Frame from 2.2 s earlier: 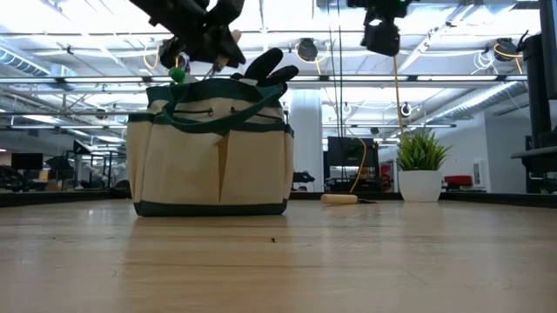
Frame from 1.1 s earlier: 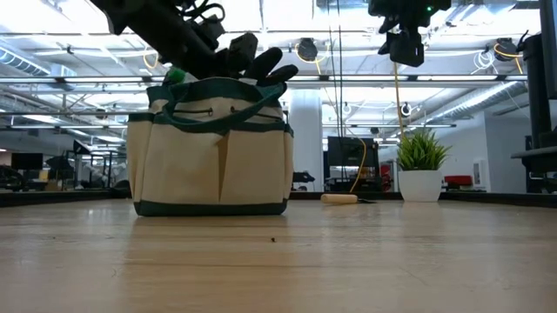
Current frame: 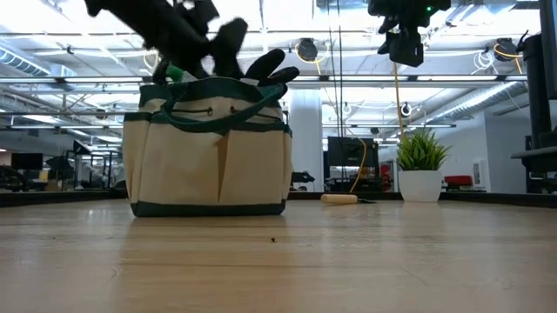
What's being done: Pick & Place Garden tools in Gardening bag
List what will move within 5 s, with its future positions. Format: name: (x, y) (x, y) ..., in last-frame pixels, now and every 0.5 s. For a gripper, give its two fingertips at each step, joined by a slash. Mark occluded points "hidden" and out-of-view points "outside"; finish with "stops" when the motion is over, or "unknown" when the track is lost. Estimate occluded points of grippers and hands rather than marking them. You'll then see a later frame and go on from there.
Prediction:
wooden-handled trowel: (347, 200) (347, 200) (347, 200) (347, 200) (347, 200) (347, 200) (347, 200) (348, 200) (355, 200) (356, 179) (355, 96)
robot's left gripper: (228, 92)/(248, 84) (205, 34)/(223, 18) (165, 32)/(179, 14) (145, 29)/(156, 11) (136, 27)/(145, 8) (133, 25)/(140, 5) (133, 26)/(140, 5) (133, 26)/(140, 5) (133, 26)/(140, 6) (137, 29)/(145, 7) (163, 10)/outside
robot's right gripper: (379, 54)/(380, 37) (378, 54)/(381, 37) (362, 52)/(368, 38) (342, 61)/(343, 51) (361, 119)/(353, 115) (360, 161)/(348, 156) (354, 191)/(344, 186) (352, 206)/(344, 203) (360, 205)/(357, 204) (353, 178)/(351, 177) (341, 86)/(341, 88)

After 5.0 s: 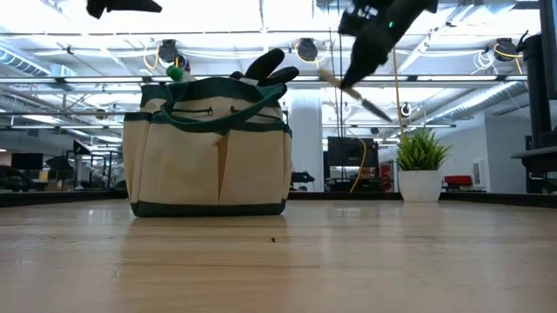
wooden-handled trowel: (355, 96) (342, 39) (334, 5) hidden hidden hidden hidden hidden hidden (208, 20) (216, 48)
robot's left gripper: (163, 10)/outside outside outside outside outside outside outside outside outside (220, 6)/(223, 0) (227, 28)/(232, 24)
robot's right gripper: (341, 86)/(341, 88) (317, 10)/(316, 15) outside outside outside outside outside outside outside outside/(277, 24) outside/(277, 24)

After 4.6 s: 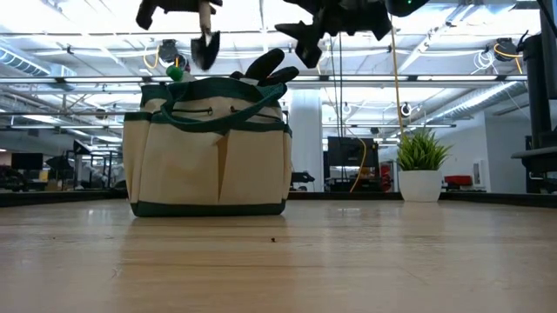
beige and green gardening bag: (207, 149) (207, 149) (207, 149) (207, 149) (207, 149) (207, 149) (207, 149) (207, 149) (202, 148) (141, 131) (141, 131)
wooden-handled trowel: (205, 25) (218, 54) (223, 78) hidden hidden hidden hidden hidden hidden hidden hidden
black gardening glove: (264, 76) (264, 76) (264, 76) (264, 76) (264, 76) (264, 76) (264, 76) (264, 76) (259, 73) (224, 42) (224, 42)
spray bottle with green nozzle: (181, 80) (181, 80) (181, 80) (181, 80) (181, 80) (181, 80) (181, 80) (181, 80) (173, 76) (101, 36) (101, 36)
robot's left gripper: (217, 11)/(221, 5) (229, 33)/(234, 29) (235, 51)/(240, 49) (235, 80)/(243, 76) (225, 58)/(244, 47) (236, 50)/(253, 39) (256, 62)/(261, 56) (262, 67)/(262, 67) (265, 85)/(266, 85) (263, 48)/(263, 48) (195, 0)/outside
robot's right gripper: outside/(277, 24) outside/(277, 24) outside/(277, 24) outside/(277, 23) outside/(277, 23) outside/(277, 23) (307, 14)/(305, 21) (323, 24)/(323, 24) (328, 23)/(328, 23) (327, 25)/(327, 25) (346, 11)/(346, 11)

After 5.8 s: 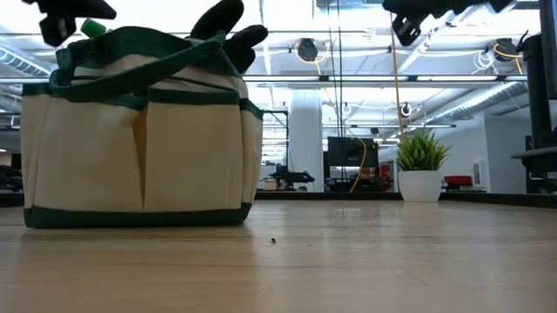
robot's left gripper: (118, 16)/(118, 15) (106, 38)/(106, 38) (99, 51)/(99, 51) (103, 75)/(103, 75) (114, 72)/(114, 72) (125, 83)/(125, 83) (131, 81)/(130, 80) stops
robot's right gripper: (381, 4)/(381, 5) (397, 42)/(397, 42) (424, 51)/(424, 51) (419, 75)/(419, 75) (424, 69)/(424, 69) (426, 79)/(426, 79) (427, 91)/(427, 91) (430, 107)/(430, 107) (428, 112)/(428, 112) stops

